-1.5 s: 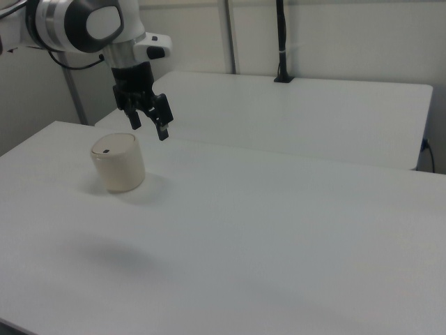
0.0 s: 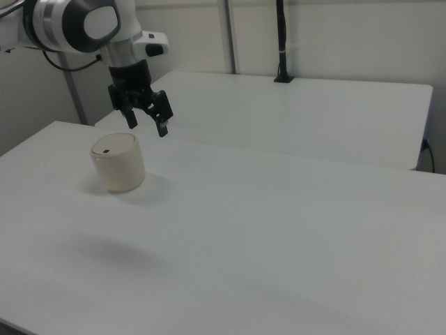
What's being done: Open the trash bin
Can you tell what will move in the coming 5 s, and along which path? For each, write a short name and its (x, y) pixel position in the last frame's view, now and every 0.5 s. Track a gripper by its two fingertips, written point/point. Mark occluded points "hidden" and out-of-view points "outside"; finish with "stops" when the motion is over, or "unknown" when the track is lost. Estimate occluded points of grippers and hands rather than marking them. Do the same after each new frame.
cream trash bin with lid: (118, 162) (118, 162) (118, 162) (118, 162) (118, 162) (118, 162) (118, 161) (118, 156) stops
gripper: (163, 135)/(136, 128) (149, 113)/(134, 109) (130, 117)/(130, 117) (119, 131)/(119, 131) (113, 142)/(113, 142) (107, 147)/(106, 147) (107, 149)/(107, 148) (111, 121)/(111, 120) (115, 113)/(115, 113) (128, 119)/(128, 119) (144, 129)/(144, 128)

